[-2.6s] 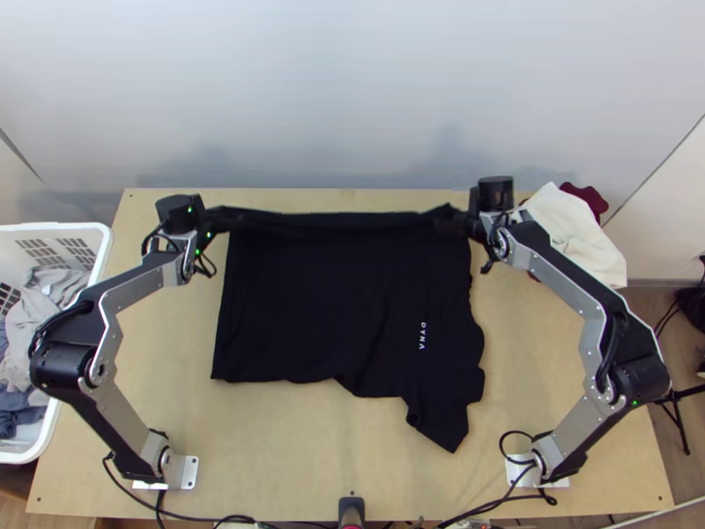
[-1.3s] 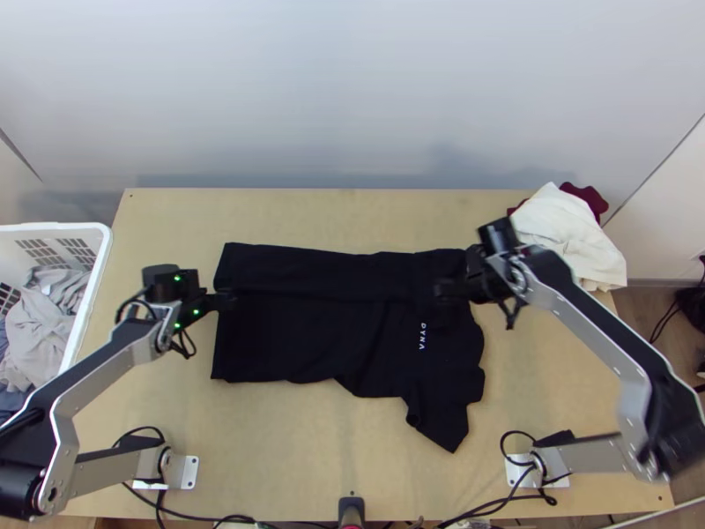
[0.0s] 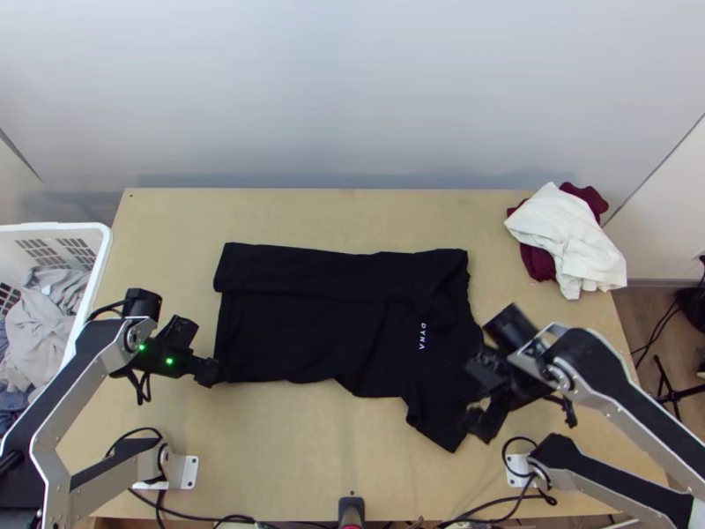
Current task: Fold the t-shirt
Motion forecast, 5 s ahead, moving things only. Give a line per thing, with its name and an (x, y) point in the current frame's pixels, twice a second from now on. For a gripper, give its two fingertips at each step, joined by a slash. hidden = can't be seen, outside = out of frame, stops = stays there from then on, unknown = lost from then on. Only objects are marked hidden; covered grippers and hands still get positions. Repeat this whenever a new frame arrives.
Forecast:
black t-shirt: (357, 325) (357, 325) (357, 325) (358, 325) (359, 325) (358, 322) (352, 308) (355, 289) (356, 283) (357, 279) (357, 277)
robot's left gripper: (208, 369)/(233, 380) (214, 365)/(239, 374) (226, 365)/(250, 374) (231, 367)/(251, 376) (246, 366)/(246, 366) (246, 361)/(246, 361) (227, 326)/(227, 326) (210, 273)/(210, 273) (232, 261)/(232, 261) (241, 272)/(241, 272) (216, 270)/(239, 262)
robot's right gripper: (457, 428)/(480, 394) (458, 456)/(469, 413) (439, 458)/(448, 415) (440, 455)/(447, 416) (441, 451)/(450, 414) (442, 420)/(443, 416) (429, 341)/(430, 340) (456, 270)/(456, 270) (452, 252)/(452, 251) (445, 242)/(445, 241) (439, 222)/(465, 191)

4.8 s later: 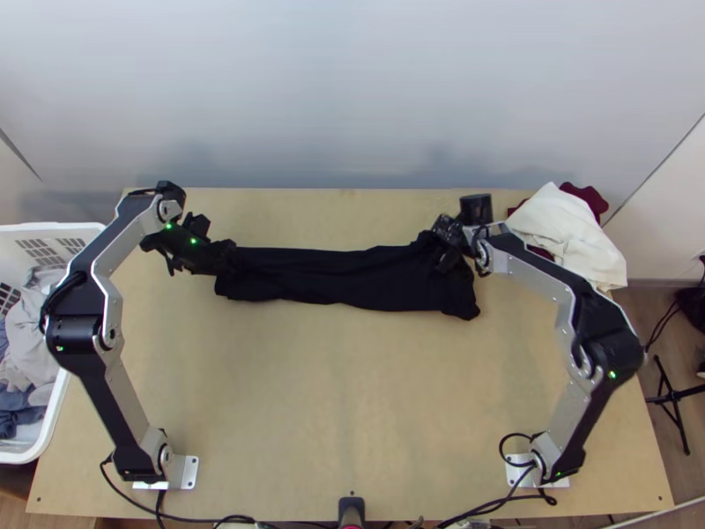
black t-shirt: (357, 277) (357, 277) (357, 277) (359, 276) (362, 276) (361, 275) (364, 274) (382, 274) (392, 274) (401, 273) (411, 275)
robot's left gripper: (231, 276)/(242, 273) (208, 273)/(232, 261) (219, 276)/(240, 263) (237, 276)/(258, 265) (254, 273)/(254, 272) (243, 260)/(244, 259) (269, 255)/(270, 255) (320, 258)/(320, 258) (360, 260)/(361, 260) (401, 252)/(401, 253) (445, 264)/(446, 264)
robot's right gripper: (438, 243)/(456, 216) (458, 204)/(494, 170) (486, 202)/(533, 167) (492, 201)/(543, 165) (484, 215)/(533, 181) (483, 241)/(532, 211) (495, 258)/(546, 230) (507, 264)/(561, 240) (515, 277)/(569, 257) (515, 289)/(566, 271) (513, 300)/(563, 283)

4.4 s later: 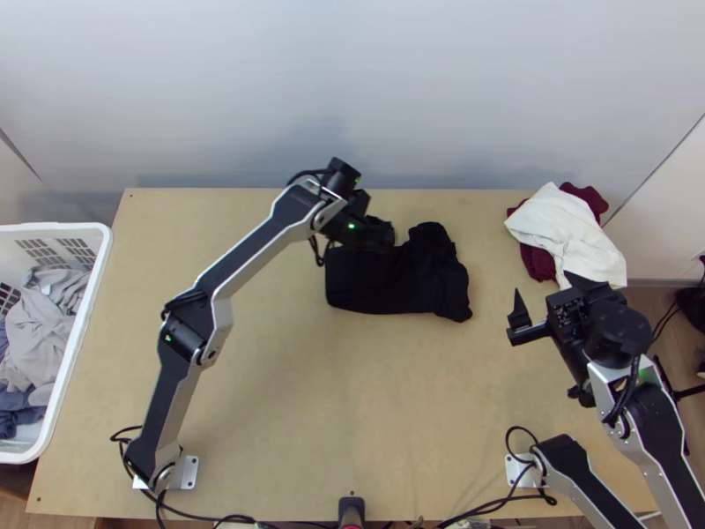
black t-shirt: (399, 272) (410, 274) (418, 277) (418, 277) (418, 277) (424, 271) (456, 245) (488, 218) (520, 215) (551, 219) (583, 222)
robot's left gripper: (392, 255)/(392, 255) (438, 259)/(439, 259) (442, 264)/(470, 267) (432, 248)/(461, 248) (368, 205)/(400, 210) (312, 203)/(347, 212) (285, 203)/(322, 211) (270, 212)/(306, 221) (260, 230)/(295, 238) (242, 248)/(277, 254) (237, 260)/(272, 266)
robot's right gripper: (515, 287)/(567, 269) (513, 299)/(563, 281) (512, 308)/(561, 292) (508, 311)/(556, 299) (469, 313)/(506, 312) (442, 296)/(472, 301) (432, 295)/(438, 296) (466, 223)/(471, 223) (562, 148)/(567, 149) (594, 174)/(599, 175) (598, 242)/(603, 243)

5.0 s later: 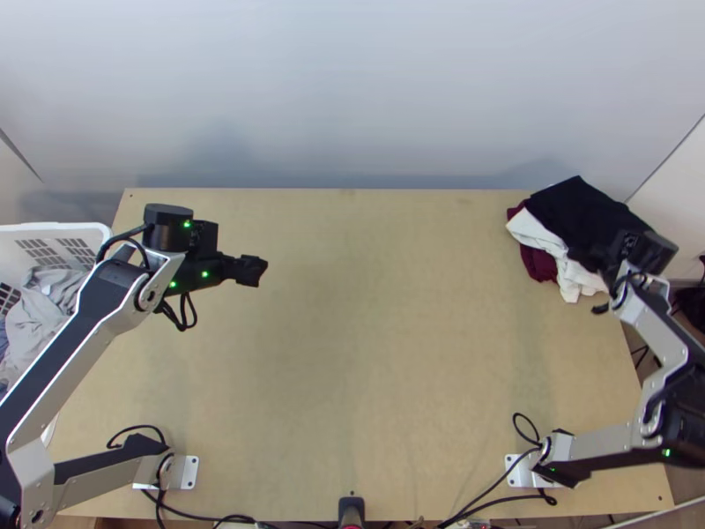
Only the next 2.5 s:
black t-shirt: (585, 223) (590, 235) stops
robot's left gripper: (237, 261)/(272, 267) (227, 273)/(262, 276) (151, 287)/(190, 283) (121, 320)/(163, 317) (151, 325)/(189, 325) (163, 325)/(200, 329)
robot's right gripper: (598, 244)/(604, 246) (576, 267)/(618, 273) (541, 312)/(593, 304) (525, 324)/(575, 315) (512, 322)/(556, 318) (509, 324)/(552, 320)

